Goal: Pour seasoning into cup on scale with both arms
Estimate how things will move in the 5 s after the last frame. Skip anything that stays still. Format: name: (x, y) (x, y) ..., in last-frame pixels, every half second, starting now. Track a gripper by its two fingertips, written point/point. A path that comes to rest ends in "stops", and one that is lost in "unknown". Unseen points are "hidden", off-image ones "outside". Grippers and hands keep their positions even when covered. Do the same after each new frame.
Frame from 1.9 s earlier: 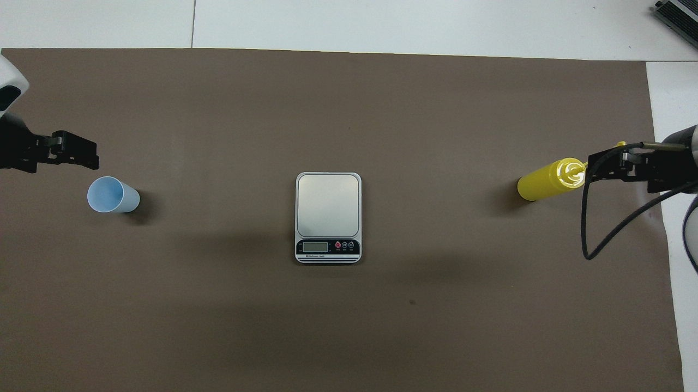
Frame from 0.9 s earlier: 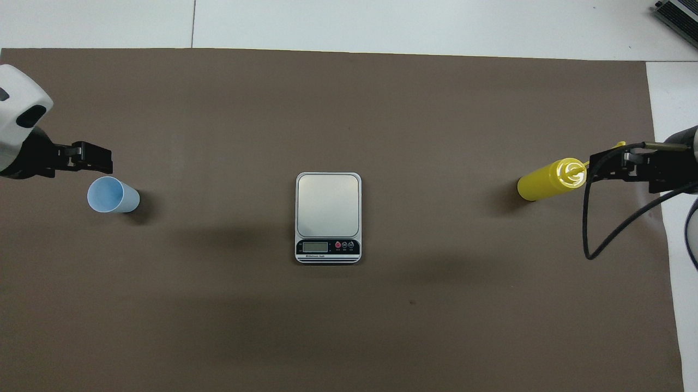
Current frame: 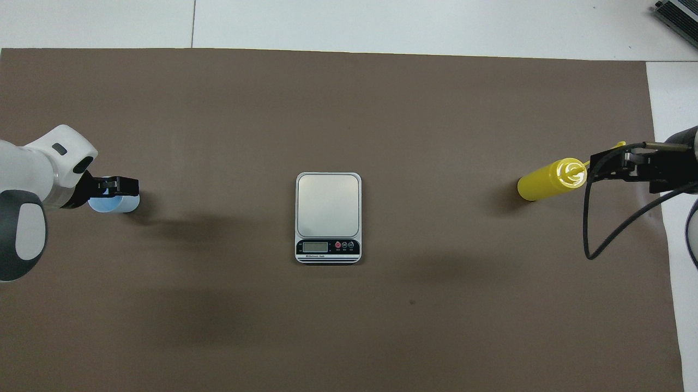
light blue cup: (112, 196) (112, 196) (112, 196) (112, 196) (112, 196) (112, 196) (112, 196) (112, 196) (112, 195) (111, 190) (121, 182)
robot's left gripper: (133, 189)/(89, 193) (142, 194)/(100, 198) (150, 194)/(109, 198) (152, 194)/(113, 197) (149, 193)/(118, 196) (142, 189)/(121, 190) (139, 190)/(123, 191) (131, 192)/(122, 192) (127, 191)/(125, 191) (124, 185)/(122, 185) (151, 172)/(149, 173)

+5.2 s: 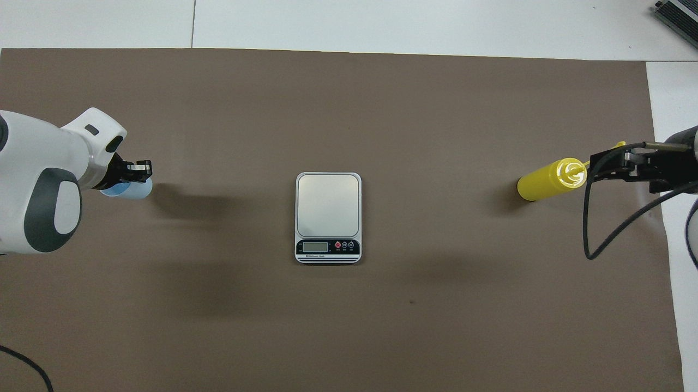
light blue cup: (124, 180) (179, 178) (225, 182) hidden hidden hidden hidden hidden hidden hidden hidden
robot's left gripper: (165, 170)/(163, 171) (212, 168)/(210, 169) (258, 176)/(256, 177) (280, 180)/(278, 181) (309, 182)/(307, 183) (324, 185)/(322, 186) (323, 185)/(321, 185) (321, 183)/(319, 184) (327, 180)/(311, 187) (327, 166)/(306, 176) (316, 154)/(294, 166)
robot's right gripper: (653, 185)/(593, 175) (653, 185)/(593, 175) (654, 185)/(595, 174) (657, 185)/(598, 174) (659, 186)/(600, 174) (660, 186)/(601, 175) (661, 186)/(601, 175) (663, 187)/(604, 175) (663, 187)/(604, 175) (677, 179)/(620, 176) (680, 173)/(637, 184)

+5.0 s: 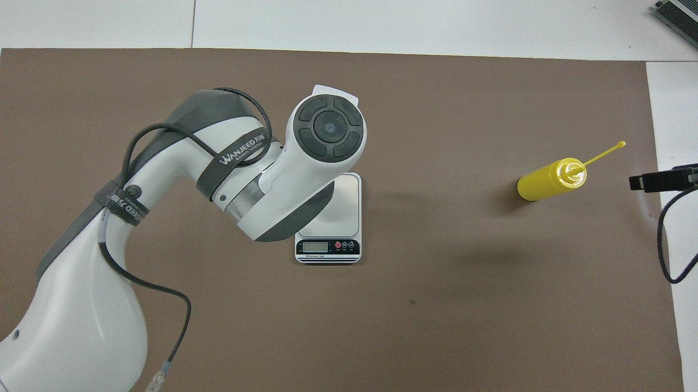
yellow squeeze bottle: (552, 180) (552, 180) (552, 180) (552, 180) (552, 180) (552, 180) (552, 180) (553, 178) (545, 170) (519, 151) (491, 147)
robot's left gripper: (316, 154)/(294, 166) (261, 142)/(232, 153) (154, 128)/(117, 138) (53, 148)/(10, 151) (71, 182)/(30, 184) (79, 196)/(39, 198) (94, 194)/(51, 194) (98, 191)/(51, 191) (98, 188)/(43, 190) (91, 185)/(33, 186) (92, 181)/(34, 182)
robot's right gripper: (680, 173)/(637, 184) (658, 175)/(628, 198) (632, 178)/(612, 207) (603, 175)/(585, 207) (573, 177)/(558, 206) (553, 168)/(537, 197) (554, 164)/(537, 192) (548, 166)/(536, 185) (539, 159)/(530, 175) (513, 139)/(502, 156) (473, 137)/(463, 155)

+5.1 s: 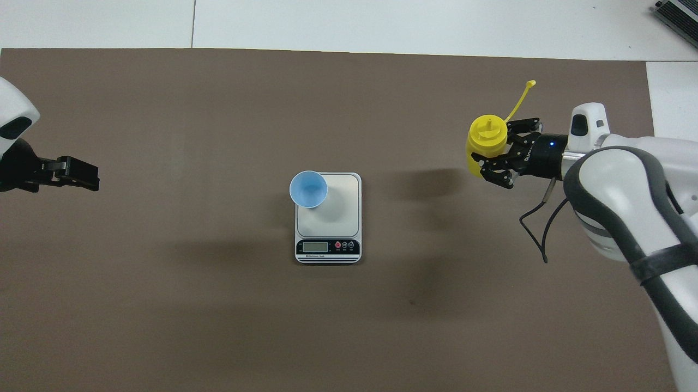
yellow squeeze bottle: (486, 146) (425, 149) (406, 155) (386, 167) (389, 170) (386, 169) (384, 167) (383, 163) (379, 153) (371, 152) (366, 154)
robot's right gripper: (468, 137)/(458, 155) (428, 144)/(417, 163) (401, 150)/(392, 169) (400, 151)/(395, 171) (395, 156)/(394, 176) (385, 154)/(387, 173) (382, 150)/(386, 169) (379, 148)/(382, 166) (379, 137)/(383, 155) (369, 136)/(375, 152) (362, 139)/(370, 154)

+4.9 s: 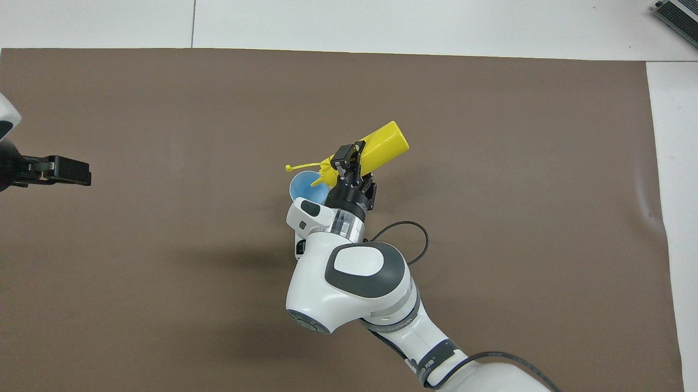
yellow squeeze bottle: (366, 155) (366, 154) (371, 148) (379, 143) (384, 143) (422, 145) (442, 143) (505, 145) (523, 162) (529, 176) (532, 183)
robot's right gripper: (362, 139)/(370, 154) (362, 138)/(370, 153) (367, 133)/(373, 149) (388, 124)/(385, 143) (410, 134)/(401, 154) (452, 129)/(439, 149) (478, 133)/(463, 151) (516, 144)/(504, 161) (518, 162)/(506, 178) (527, 169)/(516, 185) (538, 164)/(516, 194)

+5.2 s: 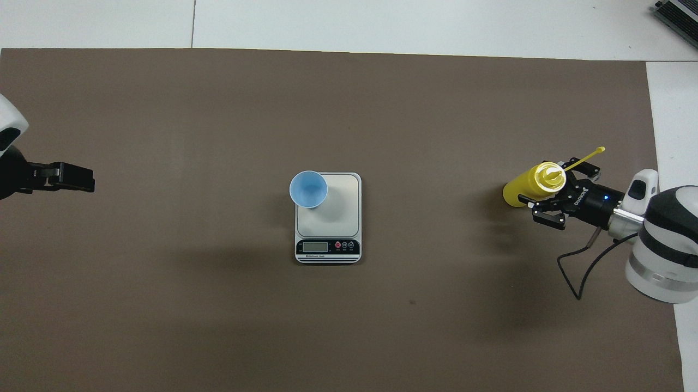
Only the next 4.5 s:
robot's right gripper: (541, 164)/(519, 195) (562, 184)/(541, 215) (594, 186)/(575, 220) (620, 178)/(601, 214) (630, 177)/(603, 209) (612, 191)/(574, 207) (619, 178)/(566, 182) (639, 159)/(580, 157) (650, 167)/(589, 159) (667, 173)/(607, 163)

